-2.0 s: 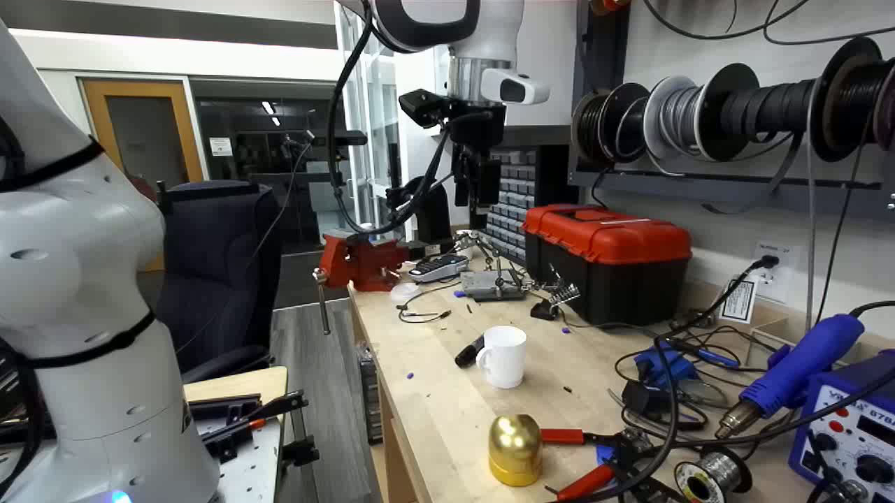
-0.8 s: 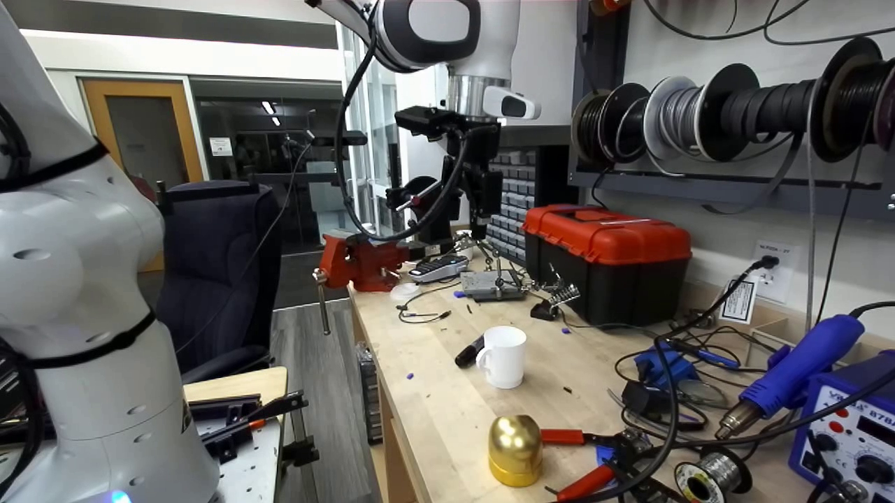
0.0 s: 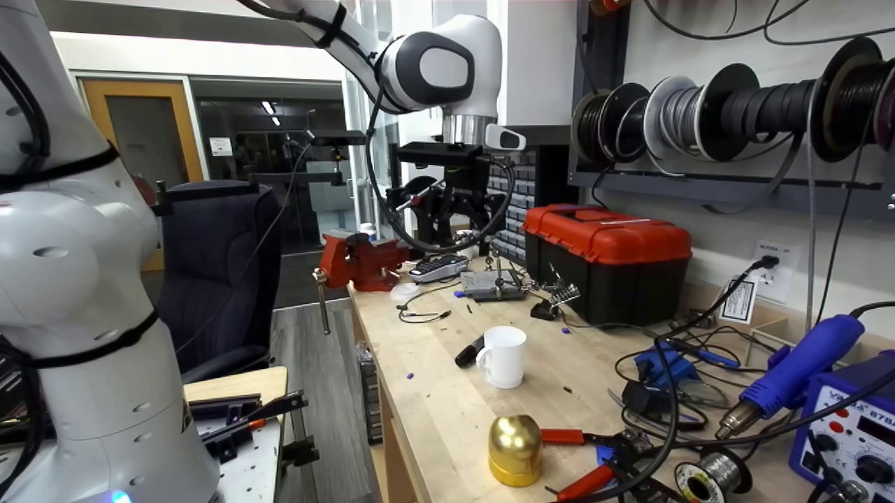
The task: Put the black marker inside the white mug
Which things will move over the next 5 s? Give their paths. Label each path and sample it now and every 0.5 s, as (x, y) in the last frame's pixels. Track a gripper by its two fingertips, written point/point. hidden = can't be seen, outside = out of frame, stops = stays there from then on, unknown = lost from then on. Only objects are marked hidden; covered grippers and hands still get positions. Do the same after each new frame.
gripper: (483, 255)/(444, 245) (490, 261)/(449, 252) (491, 269)/(450, 260) (496, 287)/(455, 279) (502, 293)/(461, 287) (505, 310)/(464, 305) (504, 321)/(465, 315) (504, 326)/(466, 319) (501, 340)/(463, 331) (494, 345)/(472, 339) (492, 343)/(482, 341)

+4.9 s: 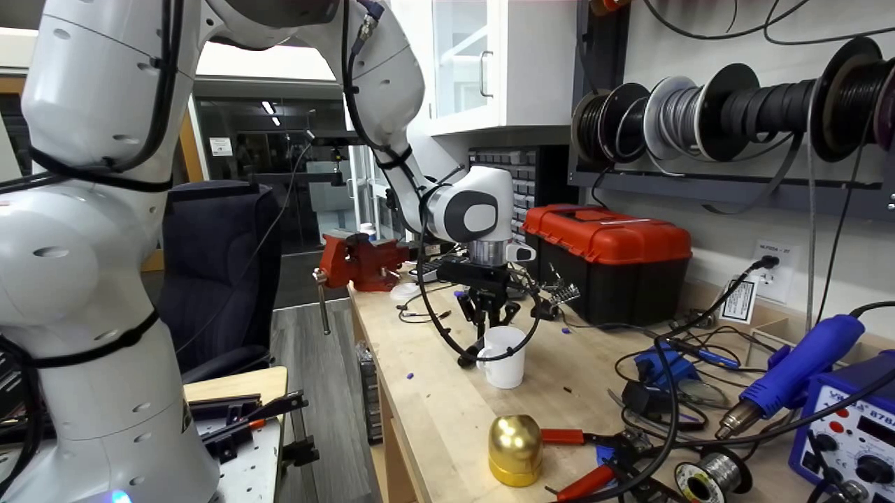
black marker: (481, 347) (487, 330) (504, 280) (525, 257) (535, 255) (526, 253) (519, 251) (518, 254) (520, 264) (523, 285) (523, 304)
gripper: (492, 343)/(482, 341) (497, 330)/(488, 327) (517, 270)/(508, 269) (538, 249)/(529, 249) (556, 245)/(546, 244) (544, 252)/(535, 251) (527, 256)/(517, 253) (529, 258)/(519, 256) (532, 264)/(522, 261) (539, 271)/(529, 268) (546, 290)/(536, 287)

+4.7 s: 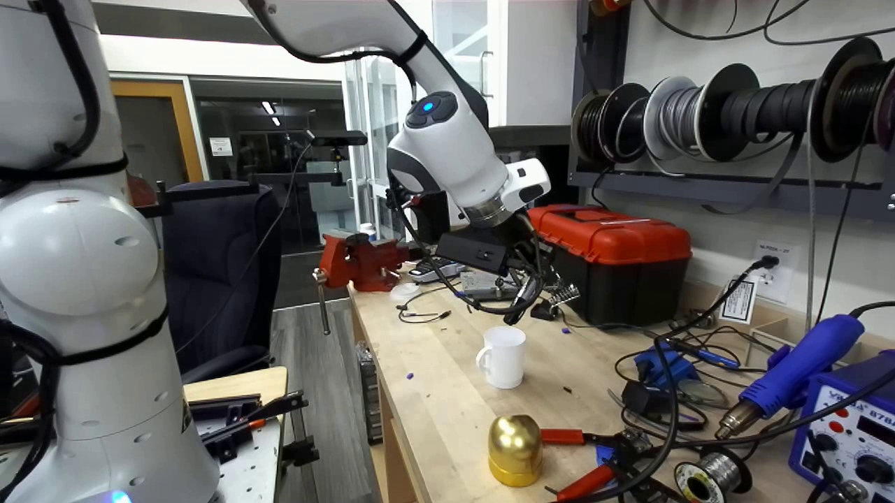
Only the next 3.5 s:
black marker: (524, 298) (521, 310) (518, 322) (514, 325) (509, 329) stops
gripper: (543, 279)/(533, 276) (546, 297)/(536, 294) (540, 299)/(531, 295) (532, 302)/(523, 298) (521, 311)/(504, 303) (513, 316)/(483, 300) (456, 325)/(432, 307) (432, 347)/(411, 328)

